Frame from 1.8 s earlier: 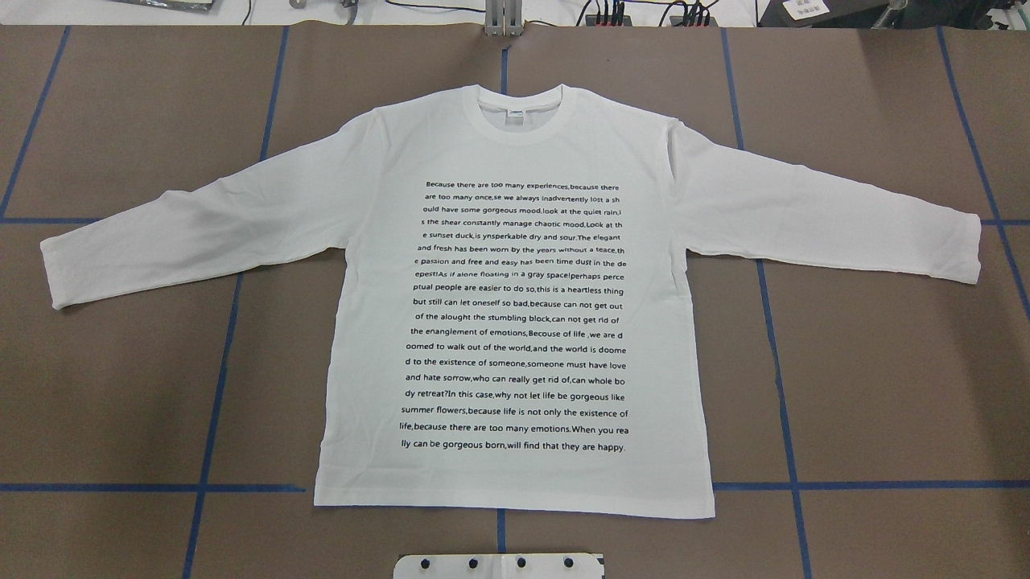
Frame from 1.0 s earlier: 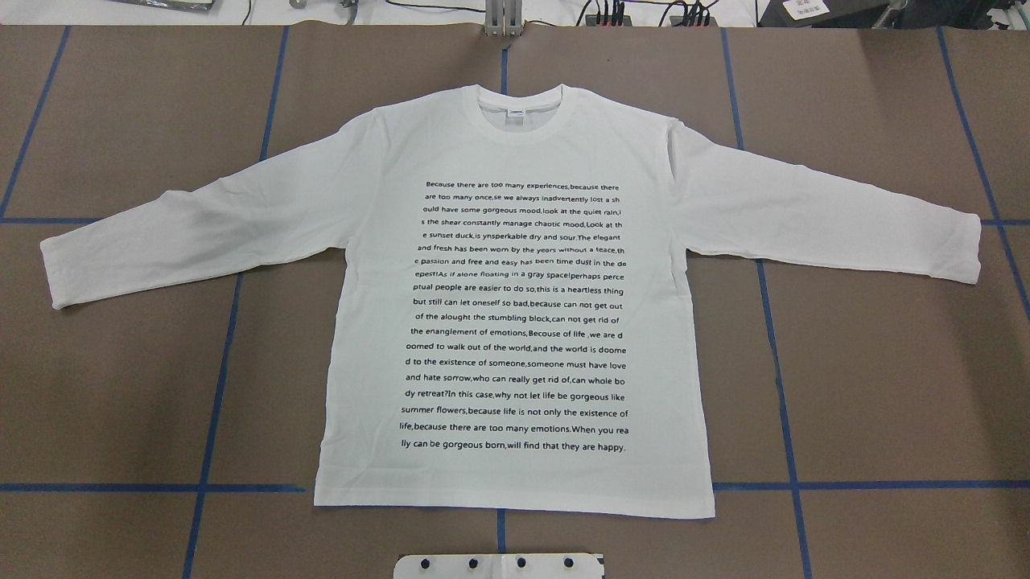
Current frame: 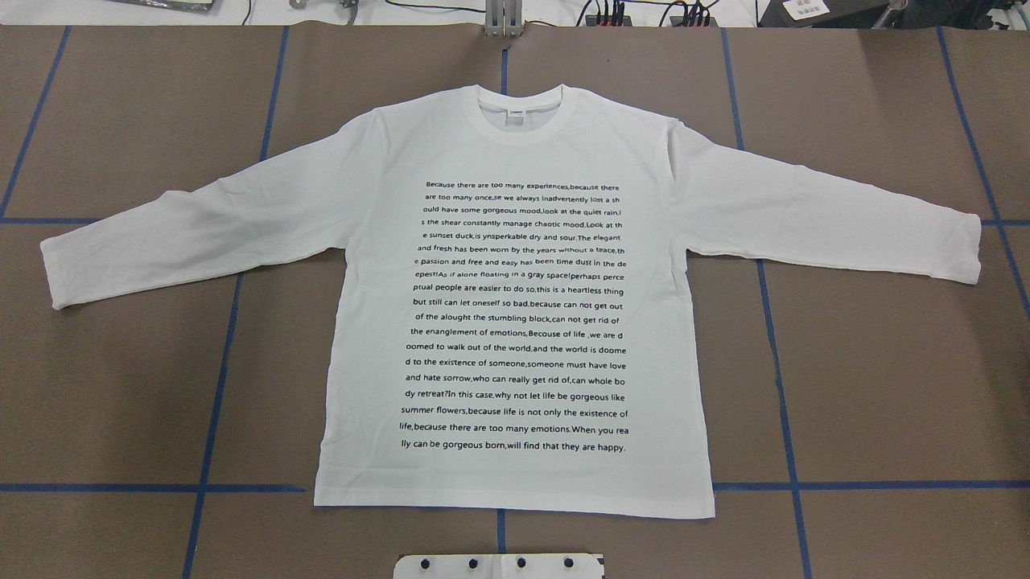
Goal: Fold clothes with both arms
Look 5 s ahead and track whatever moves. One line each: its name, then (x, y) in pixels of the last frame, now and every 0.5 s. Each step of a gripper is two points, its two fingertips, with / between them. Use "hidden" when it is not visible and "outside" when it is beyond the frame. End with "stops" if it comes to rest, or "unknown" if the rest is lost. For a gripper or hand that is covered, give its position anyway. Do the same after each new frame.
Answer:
white long-sleeve shirt with text: (512, 289) (512, 289) (512, 289) (512, 289) (512, 289) (512, 289) (510, 289) (508, 289) (496, 287) (478, 289) (467, 293)
robot's right gripper: outside (1013, 254)/outside (965, 240)/(1013, 228) (955, 243)/(1002, 230) (959, 244)/(992, 236) (964, 240)/(972, 238) (955, 220)/(956, 220) (909, 165)/(910, 165) (791, 92)/(791, 92) (597, 46)/(598, 46) (481, 95)/(482, 95)

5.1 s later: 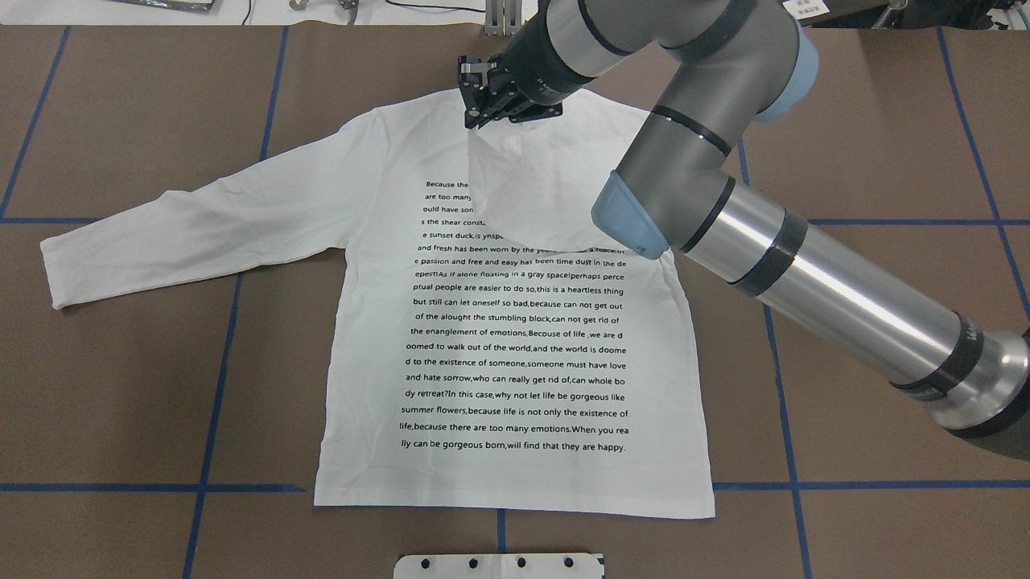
robot's left gripper: outside outside outside outside outside outside/(18, 222) (15, 268)/(74, 260) (25, 269)/(80, 263) (26, 273)/(75, 267) stops
robot's right gripper: (471, 119)/(471, 119) (420, 166)/(421, 166) (351, 232)/(376, 230) (331, 234)/(393, 228) (399, 198)/(463, 196) (570, 162)/(634, 157) (700, 150)/(763, 144) (732, 154)/(795, 148) stops

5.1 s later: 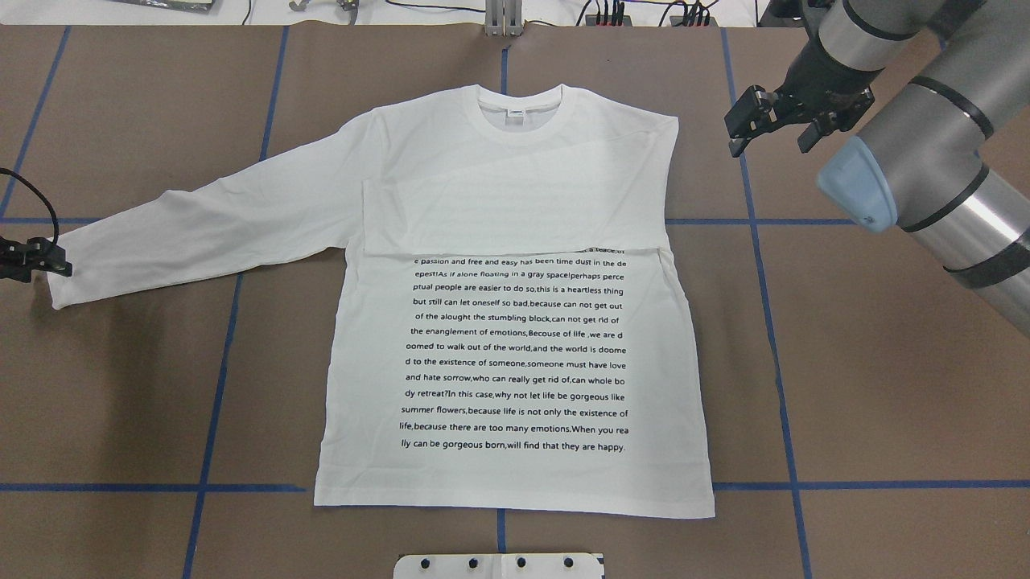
white long-sleeve shirt with text: (465, 294) (465, 294) (465, 294) (465, 294) (465, 294) (463, 294) (465, 294) (473, 294) (487, 295) (507, 304) (513, 307)
robot's left gripper: (31, 275)/(70, 270) (34, 276)/(72, 271) (40, 276)/(71, 273) (45, 276)/(69, 273) (46, 278)/(71, 275) (53, 276)/(66, 275) (66, 268)/(68, 267) (105, 232)/(108, 232) (229, 141)/(232, 141) (425, 111)/(427, 110) (519, 119)/(522, 118)
robot's right gripper: (735, 153)/(798, 149) (735, 153)/(798, 149) (735, 153)/(798, 149) (735, 153)/(798, 149) (735, 153)/(799, 149) (736, 153)/(799, 149) (743, 151)/(806, 147) (783, 172)/(848, 169) (838, 217)/(904, 214) (861, 239)/(926, 236) (862, 240)/(927, 237)

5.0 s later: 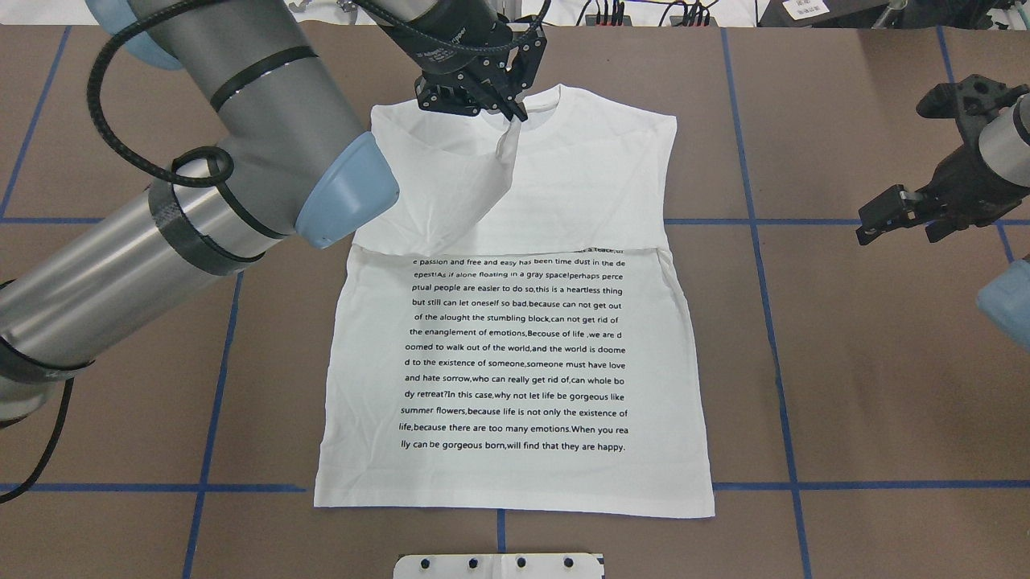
robot's left gripper: (518, 118)/(521, 117) (558, 163)/(560, 161) (620, 258)/(629, 255) (610, 294)/(654, 280) (538, 302)/(602, 285) (444, 309)/(510, 294) (393, 302)/(462, 291) (388, 302)/(457, 291) stops
robot's right gripper: (862, 240)/(927, 237) (862, 240)/(927, 238) (863, 239)/(928, 237) (857, 236)/(922, 235) (828, 240)/(890, 241) (739, 309)/(802, 315) (680, 404)/(744, 412) (661, 465)/(725, 470) (664, 474)/(728, 478) (665, 484)/(726, 488) (671, 490)/(722, 494)

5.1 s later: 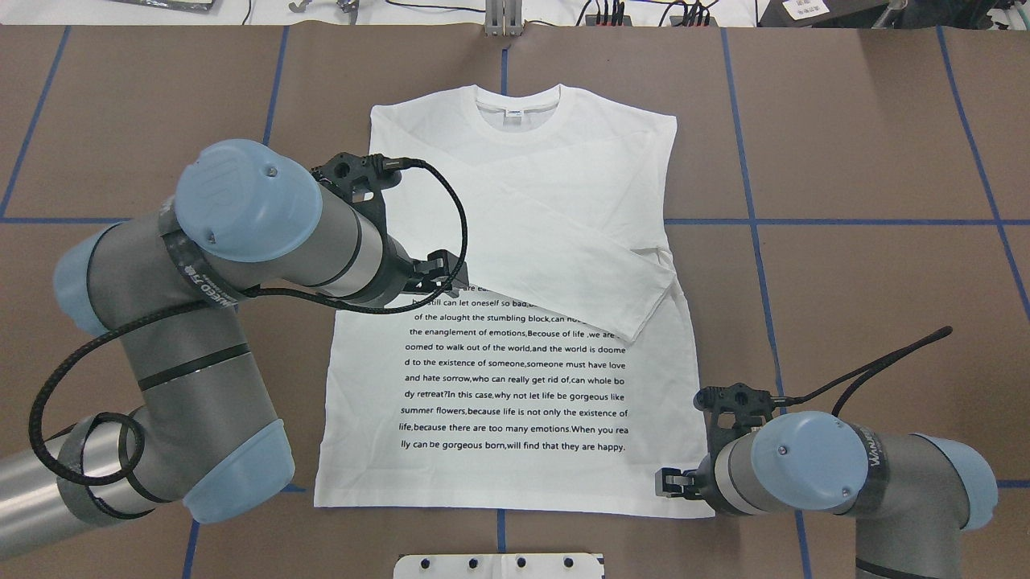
robot's left gripper: (383, 302)/(451, 291) (379, 303)/(447, 292) (379, 303)/(447, 292) (377, 301)/(445, 290) (356, 310)/(423, 299) (294, 387)/(362, 373) (287, 480)/(353, 463) (288, 492)/(350, 477) (296, 493)/(349, 481) (309, 492)/(343, 485) (315, 494)/(340, 489)
robot's right gripper: (672, 492)/(722, 496) (676, 500)/(718, 504) (679, 501)/(715, 504) (690, 503)/(701, 504) (688, 501)/(690, 501) (676, 494)/(679, 494) (674, 487)/(676, 487) (669, 482)/(671, 483) (669, 476)/(671, 477) (670, 470)/(673, 470) (672, 467)/(674, 467)

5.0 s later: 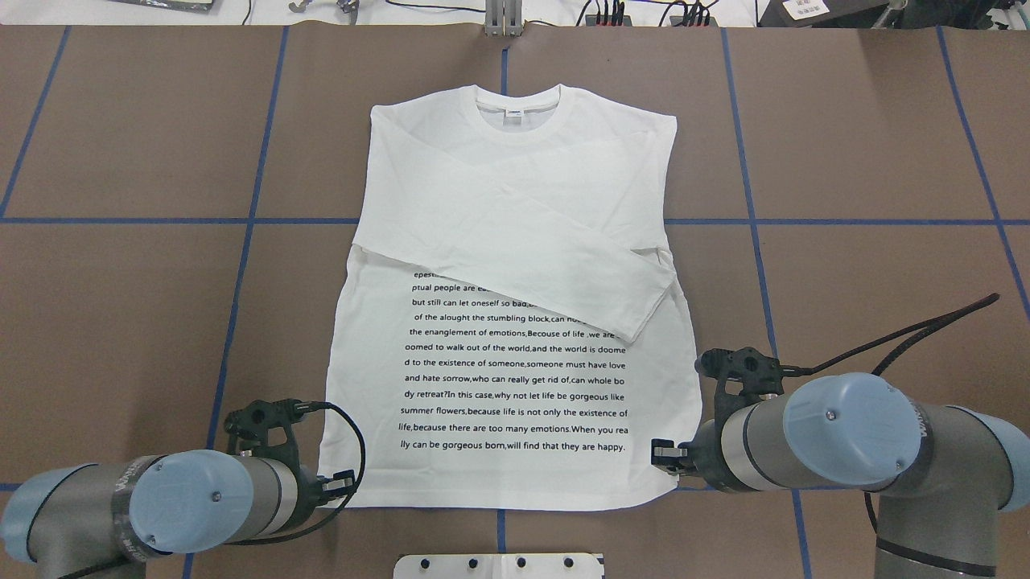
white long-sleeve shirt with text: (513, 307) (513, 310) (509, 333) (503, 363) (500, 391) (497, 356) (496, 309) (493, 292) (494, 278) (492, 268) (489, 263)
robot's left gripper: (314, 494)/(340, 489) (334, 494)/(336, 494) (326, 511)/(328, 510) outside outside (294, 469)/(296, 469) (281, 330)/(283, 329) (306, 249)/(308, 248) (318, 183)/(319, 182) (319, 178)/(321, 178) (310, 176)/(312, 175)
robot's right gripper: (672, 467)/(674, 467) (673, 462)/(676, 462) (695, 470)/(697, 470) (728, 556)/(731, 556) (733, 546)/(735, 547) (705, 406)/(708, 406) (692, 270)/(694, 270) (664, 189)/(666, 190) (660, 159)/(662, 159) (653, 146)/(655, 146) (658, 155)/(660, 155)

